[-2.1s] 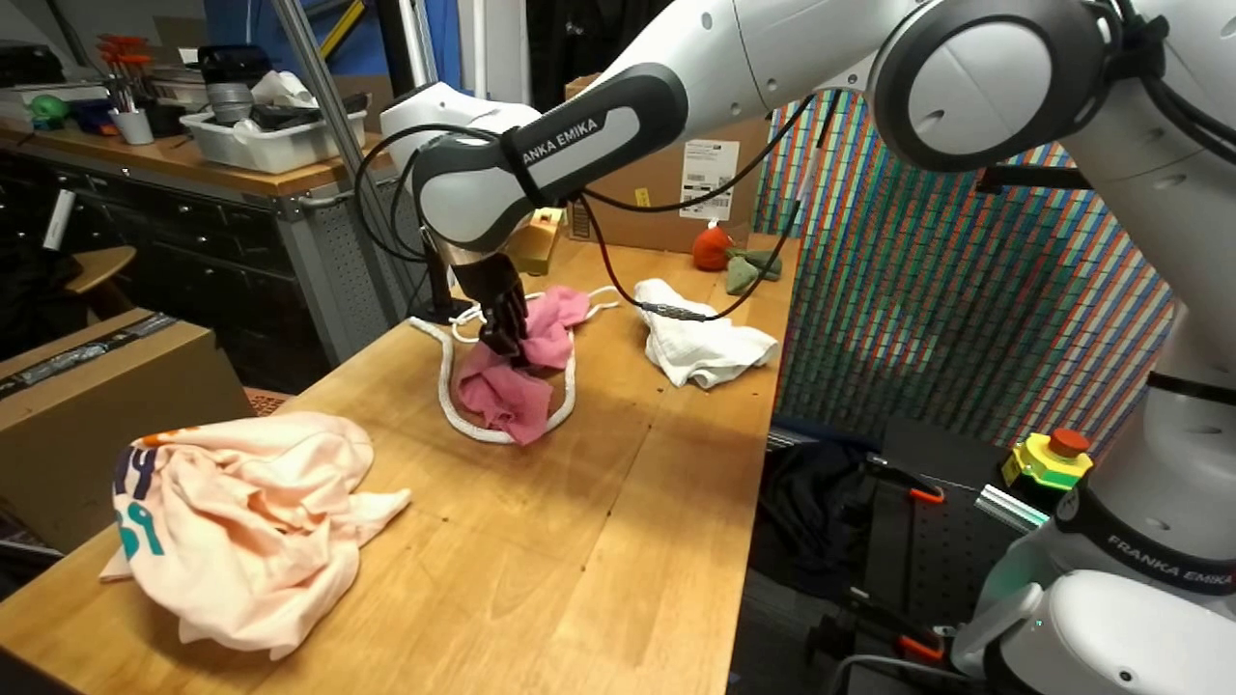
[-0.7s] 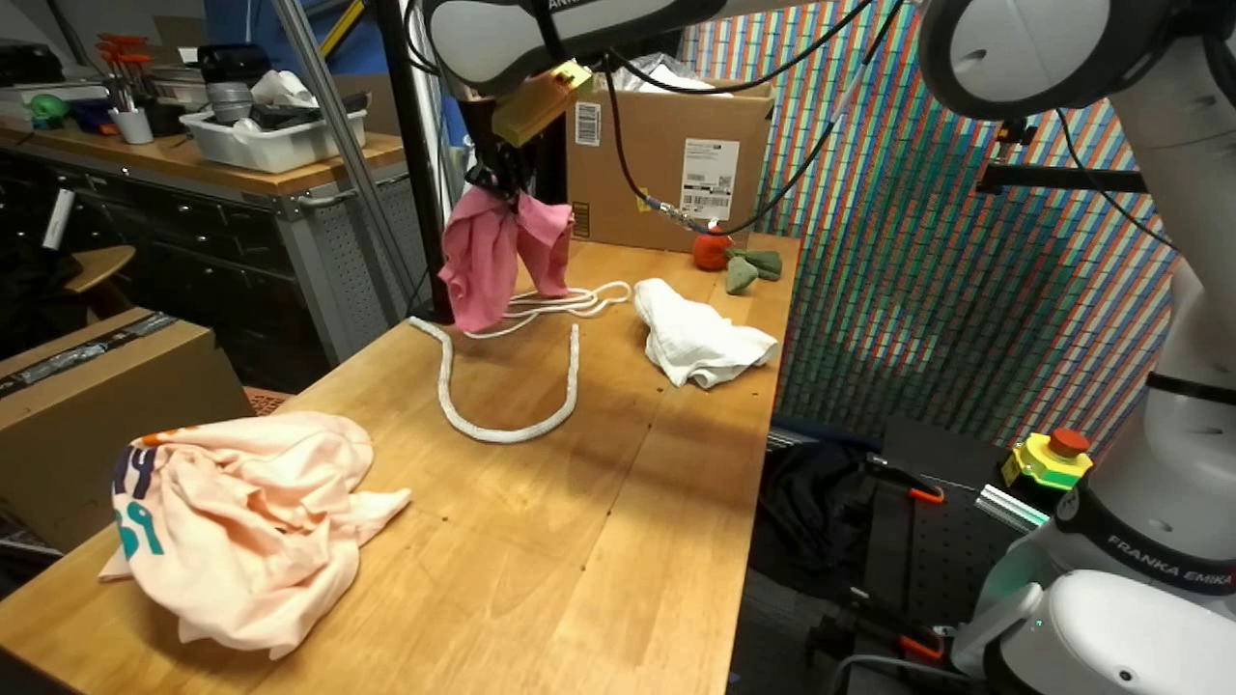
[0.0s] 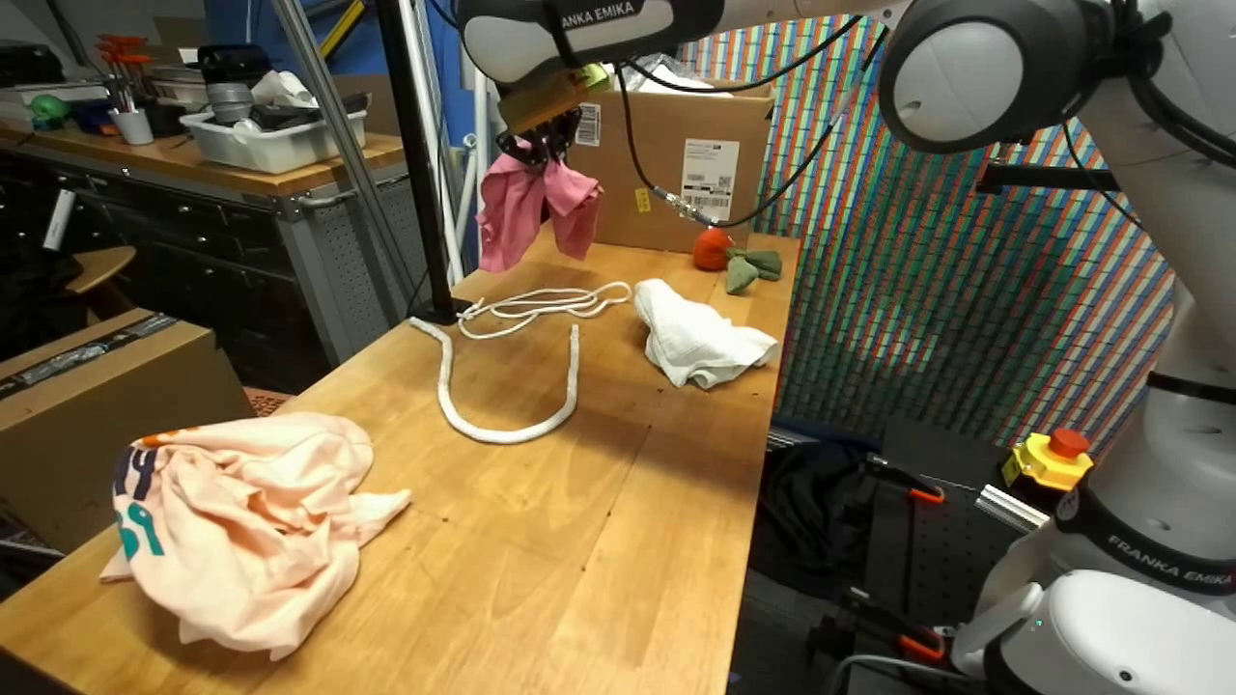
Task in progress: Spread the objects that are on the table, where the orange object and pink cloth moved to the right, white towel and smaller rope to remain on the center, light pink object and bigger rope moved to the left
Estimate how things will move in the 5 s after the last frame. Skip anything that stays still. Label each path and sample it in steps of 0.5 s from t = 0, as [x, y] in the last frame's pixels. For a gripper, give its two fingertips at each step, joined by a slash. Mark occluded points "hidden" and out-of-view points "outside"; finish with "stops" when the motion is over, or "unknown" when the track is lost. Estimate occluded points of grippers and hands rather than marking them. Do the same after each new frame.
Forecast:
bright pink cloth: [535, 207] [567, 204] [585, 203] [592, 221] [598, 240] [605, 257] stops
gripper: [559, 170]/[554, 173] [585, 177]/[580, 179] [602, 179]/[596, 180] [620, 182]/[588, 186] [601, 195]/[553, 207] [572, 214]/[520, 234] [565, 211]/[518, 241] [546, 225]/[511, 262] [528, 242]/[496, 281] [554, 273]/[524, 313] [588, 305]/[564, 348]

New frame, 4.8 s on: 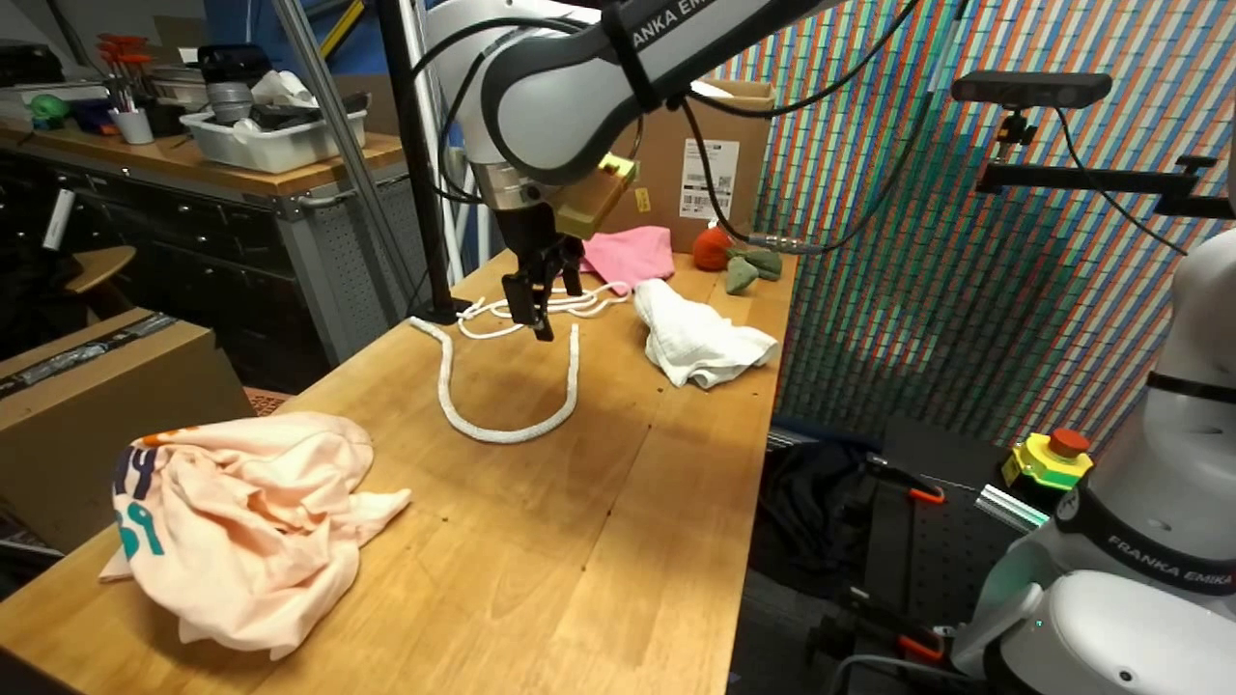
gripper: [574, 294]/[548, 336] [597, 316]/[573, 360] [592, 334]/[571, 379] [578, 349]/[570, 399] [569, 354]/[567, 409] [549, 370]/[550, 428] [536, 374]/[535, 429] [538, 384]/[542, 433] [533, 399]/[537, 449] [527, 415]/[530, 466] [528, 418]/[529, 469]

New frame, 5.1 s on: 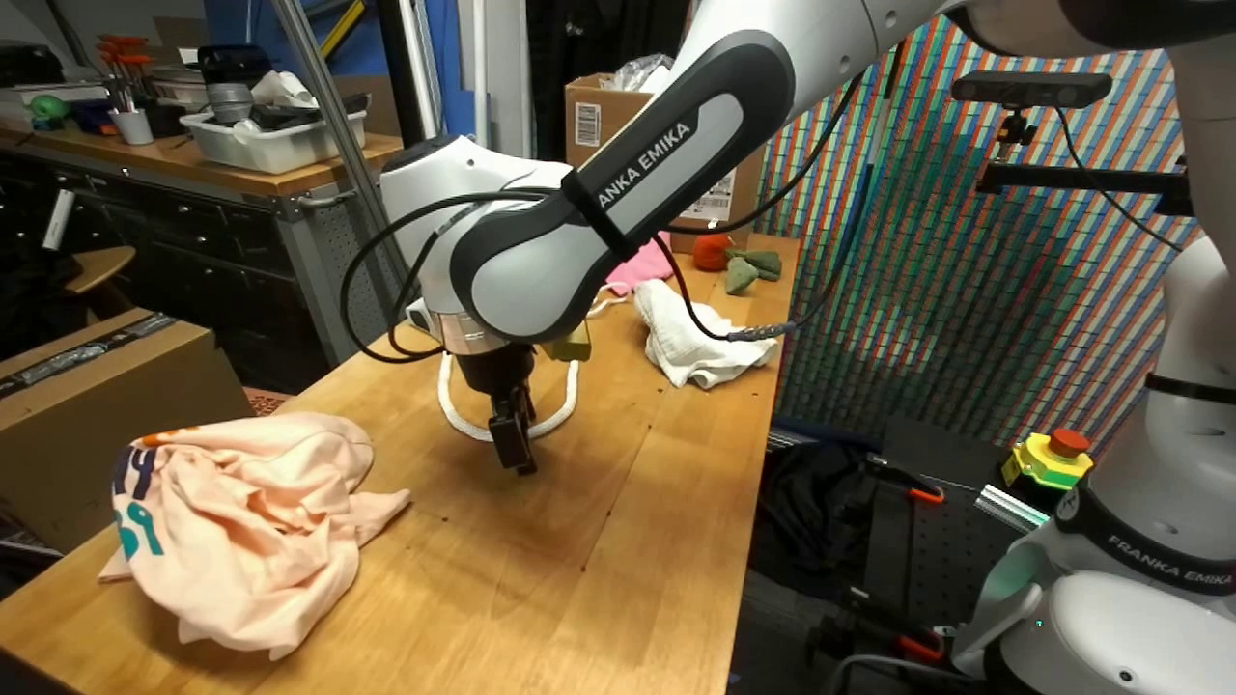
thick white rope: [496, 386] [500, 393] [504, 401] [512, 419] [527, 446] [546, 471] [562, 502] [582, 523] [602, 544] [608, 556] [611, 567]
gripper: [527, 418]/[529, 469] [527, 424]/[528, 471] [525, 454]/[526, 473] [536, 480]/[536, 490] [563, 514]/[565, 525] [587, 543]/[590, 555] [598, 581]/[599, 595] [625, 640]/[625, 647] [628, 669]/[628, 669] [615, 688]/[615, 690] [613, 677]/outside

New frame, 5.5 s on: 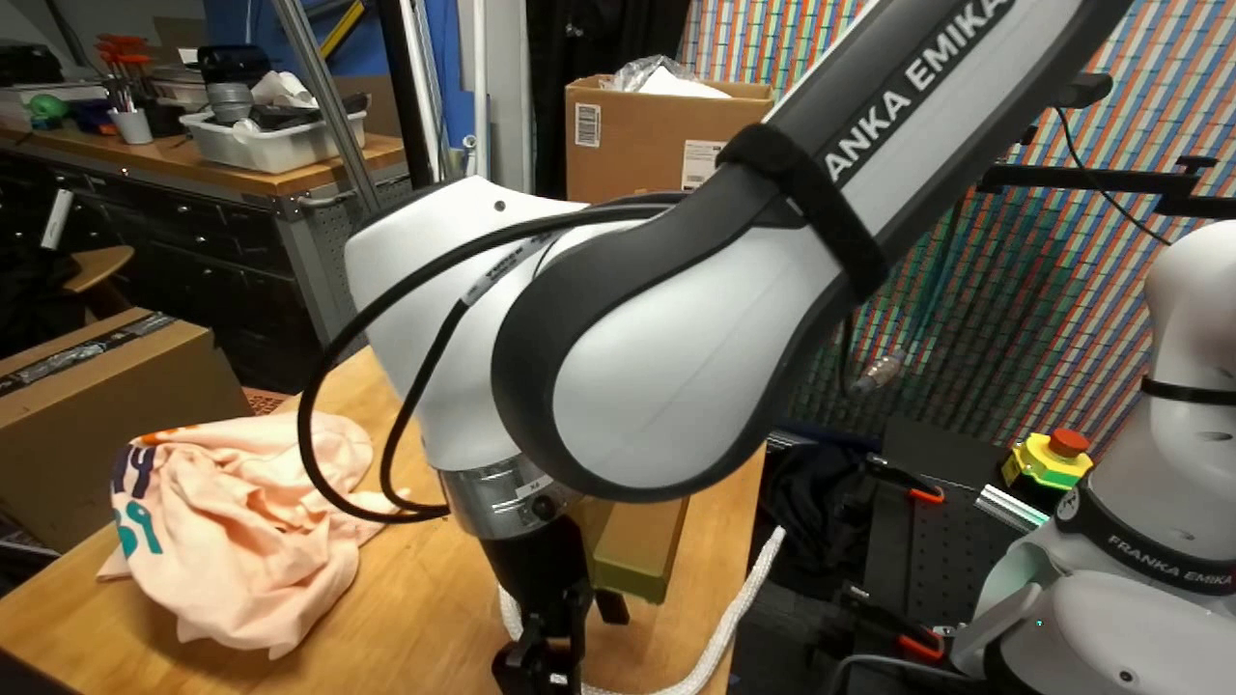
gripper: [616, 621]/outside [595, 489]/[553, 577] [577, 351]/[533, 411] [562, 268]/[516, 309] [560, 253]/[514, 280] [570, 265]/[534, 289] [574, 285]/[547, 311] [579, 291]/[554, 316] [588, 293]/[565, 318] [584, 297]/[566, 315] [572, 305]/[568, 309]

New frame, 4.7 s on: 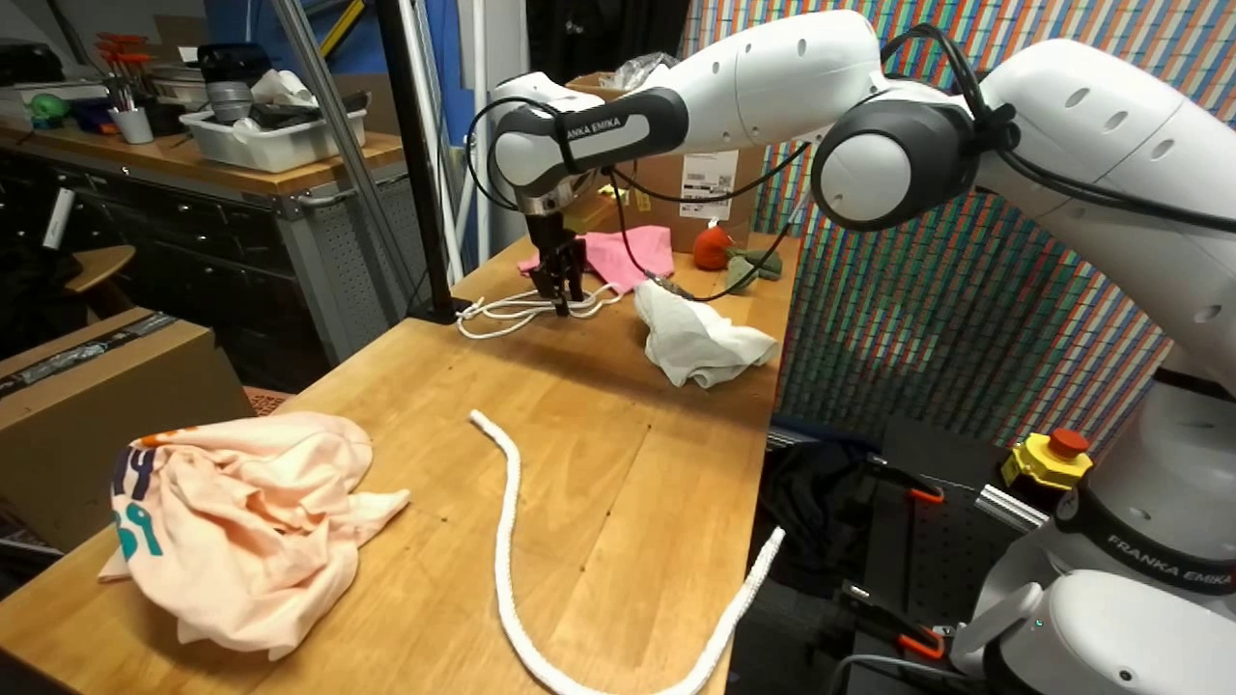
thin white rope: [539, 309] [532, 309] [516, 313] [505, 318] [505, 328] [517, 344] [536, 356] stops
gripper: [580, 299]/[566, 313] [568, 307]/[567, 308] [545, 307]/[543, 309] [531, 310]/[529, 312] [536, 329]/[534, 331] [549, 360]/[547, 362] [570, 367]/[562, 374] [602, 327]/[572, 358] [651, 263]/[618, 314] [705, 204]/[680, 253] [753, 181]/[737, 220]

